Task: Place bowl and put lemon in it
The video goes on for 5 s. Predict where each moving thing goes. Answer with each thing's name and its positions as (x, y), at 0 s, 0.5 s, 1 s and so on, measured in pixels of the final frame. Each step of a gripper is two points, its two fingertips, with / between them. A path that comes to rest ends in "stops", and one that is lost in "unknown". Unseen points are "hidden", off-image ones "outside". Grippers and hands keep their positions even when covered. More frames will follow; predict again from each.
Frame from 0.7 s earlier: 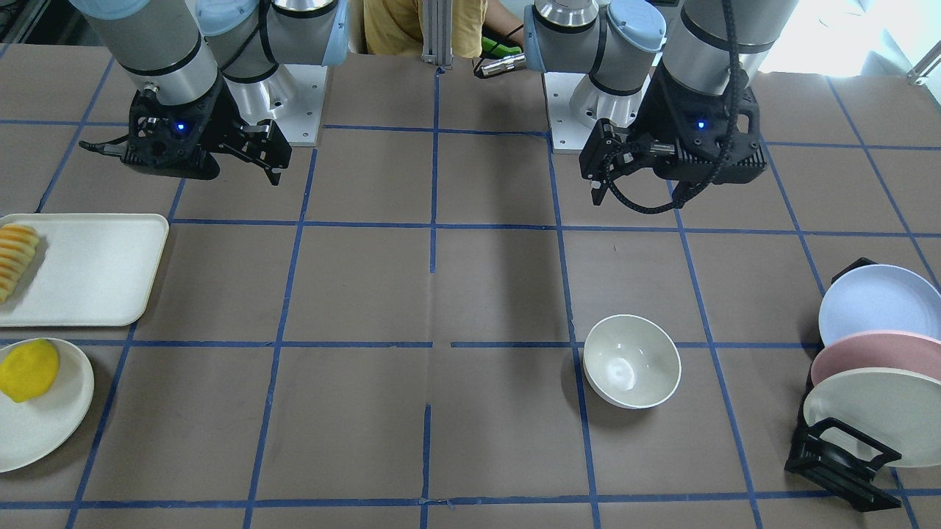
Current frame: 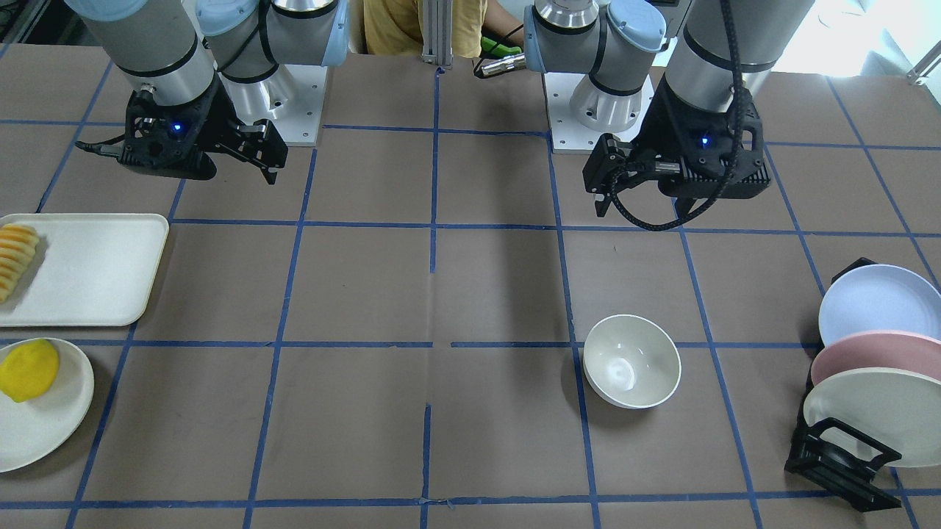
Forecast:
white bowl: (632, 361) (632, 361) (632, 361) (632, 361) (632, 361) (631, 362) (630, 363) (625, 364) (554, 346) (483, 327) (445, 320)
yellow lemon: (28, 370) (28, 370) (28, 370) (28, 370) (28, 370) (25, 365) (21, 356) (18, 345) (79, 295) (139, 245) (187, 225)
robot's left gripper: (674, 213)/(602, 212) (679, 229)/(608, 228) (698, 325)/(634, 324) (701, 367)/(643, 366) (701, 371)/(647, 372) (693, 367)/(647, 368) (669, 370)/(657, 370) (664, 368)/(664, 368) (654, 356)/(654, 356) (553, 330)/(553, 330) (472, 323)/(472, 323)
robot's right gripper: (272, 181)/(206, 174) (240, 217)/(177, 206) (157, 294)/(97, 280) (104, 354)/(44, 339) (62, 350)/outside (49, 370)/outside (46, 387)/outside (28, 363)/outside (48, 279)/(5, 274) (155, 242)/(111, 236) (206, 246)/(160, 242)

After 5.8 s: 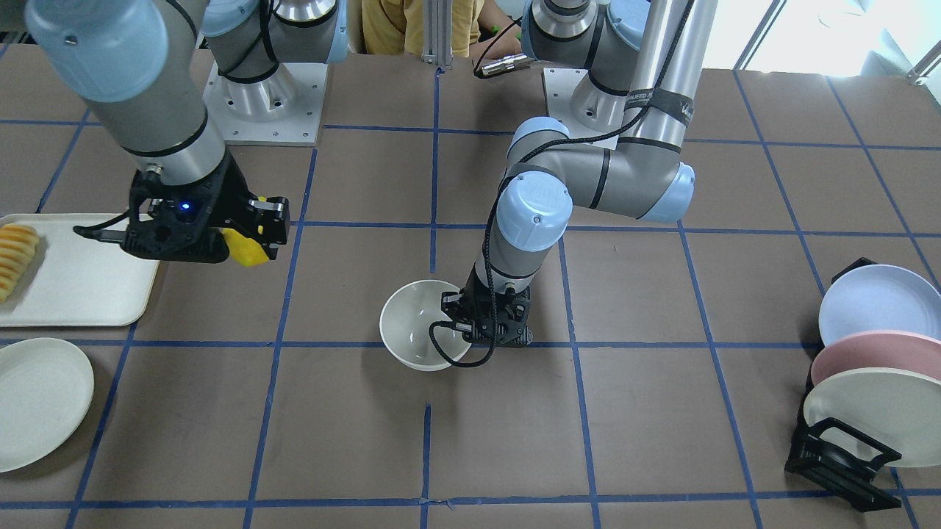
yellow lemon: (247, 237) (300, 255) (354, 272) (396, 287) hidden hidden hidden hidden (444, 341) stops
robot's left gripper: (472, 331)/(472, 331) (504, 341)/(476, 338) (586, 314)/(526, 311) (645, 230)/(577, 224) (659, 206)/(588, 199) (656, 203)/(587, 196) (655, 203)/(586, 196) (656, 202)/(587, 195) (658, 197)/(588, 191) (663, 185)/(593, 179) (666, 183)/(595, 177)
robot's right gripper: (272, 254)/(228, 252) (317, 257)/(274, 256) (365, 273)/(324, 274) (417, 298)/(377, 301) (445, 321)/(408, 326) (460, 331)/(424, 335) (463, 344)/(429, 348) (468, 339)/(419, 346) (441, 304)/(385, 308) (359, 247)/(298, 240) (294, 199)/(232, 184)

